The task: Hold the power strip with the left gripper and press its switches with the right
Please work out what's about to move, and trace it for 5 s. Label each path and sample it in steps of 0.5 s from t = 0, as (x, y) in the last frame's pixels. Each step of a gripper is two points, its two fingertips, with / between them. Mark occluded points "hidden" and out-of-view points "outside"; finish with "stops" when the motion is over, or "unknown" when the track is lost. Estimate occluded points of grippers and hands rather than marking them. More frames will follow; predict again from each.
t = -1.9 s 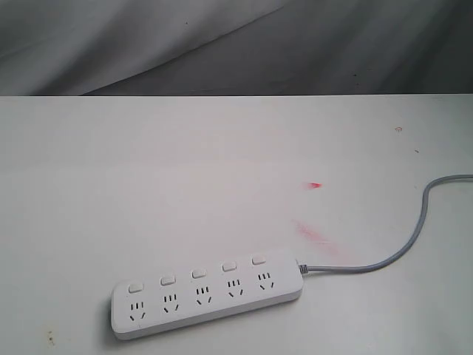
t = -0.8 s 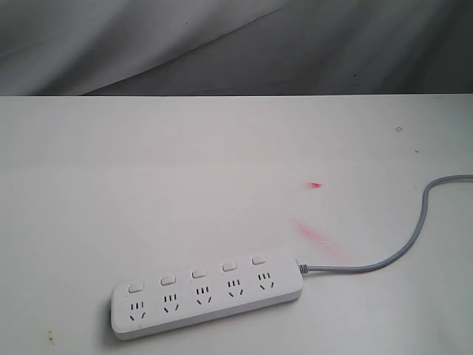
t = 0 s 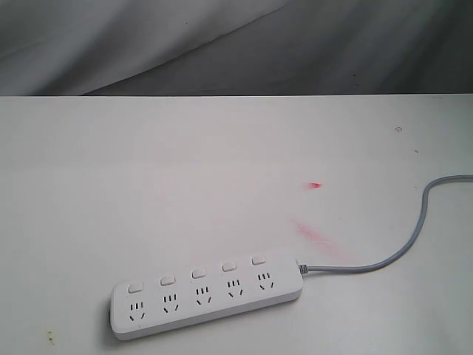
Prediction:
robot's left gripper: outside outside outside outside outside (1, 203)/(1, 204) (15, 255)/(17, 304) (78, 265)/(65, 336) (102, 278)/(97, 337) (109, 270)/(107, 325) (126, 276)/(121, 333)

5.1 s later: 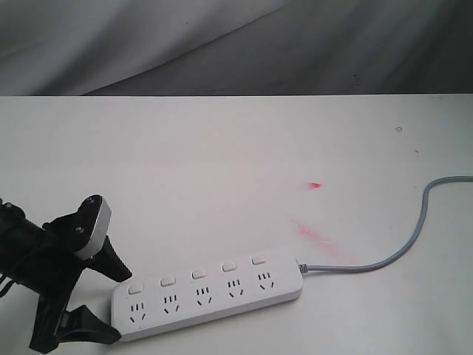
robot's left gripper: (126, 274)/(122, 331) (129, 284)/(126, 338) stops
robot's right gripper: outside outside outside outside outside outside outside outside outside (380, 90)/(380, 90) (280, 133)/(282, 124)

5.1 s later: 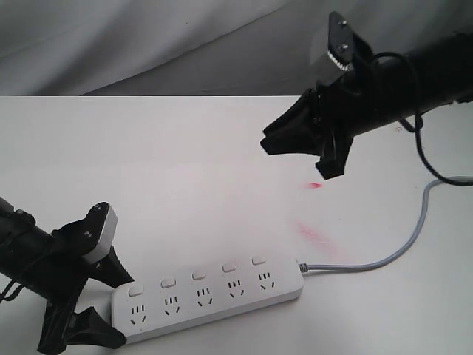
robot's right gripper: (267, 147)/(269, 137) (215, 210)/(222, 179) (176, 234)/(184, 198) (149, 242)/(154, 206) (124, 290)/(124, 252) (126, 292)/(127, 254) (119, 286)/(123, 249) (134, 288)/(135, 250) (137, 294)/(139, 257) (131, 294)/(134, 256) (128, 258)/(128, 219)

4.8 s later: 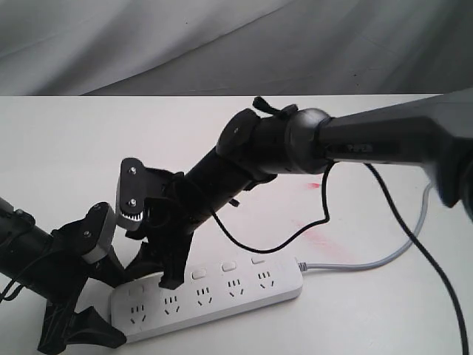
robot's right gripper: (129, 281)/(130, 243) (141, 264)/(138, 225) (149, 280)/(146, 243) (155, 286)/(152, 249) (157, 284)/(155, 247) (171, 272)/(170, 238) (164, 285)/(164, 252) (159, 286)/(159, 251) (167, 282)/(170, 249) (172, 280)/(175, 248) (170, 278)/(172, 246)

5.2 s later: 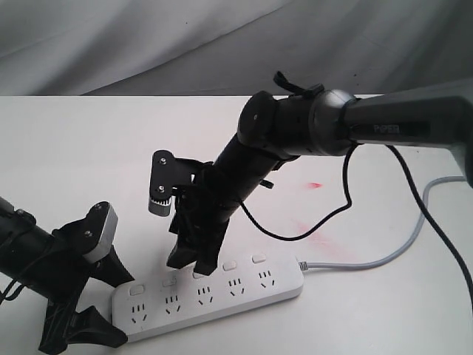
robot's right gripper: (173, 267)/(174, 234) (195, 250)/(198, 221) (195, 275)/(197, 246) (193, 276)/(195, 247) (193, 276)/(195, 247) (204, 273)/(208, 244) (201, 278)/(205, 251) (196, 271)/(199, 242) (214, 243)/(216, 217) (219, 268)/(220, 238) (220, 267)/(220, 238)

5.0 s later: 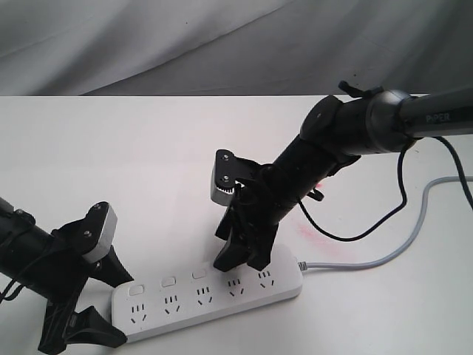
robot's right gripper: (220, 267)/(220, 238) (219, 265)/(220, 235) (224, 266)/(225, 236) (222, 272)/(224, 243) (220, 239)/(222, 210) (241, 227)/(244, 200) (253, 255)/(254, 230) (253, 252)/(255, 228) (253, 256)/(255, 232) (253, 262)/(255, 238) (251, 260)/(254, 237)

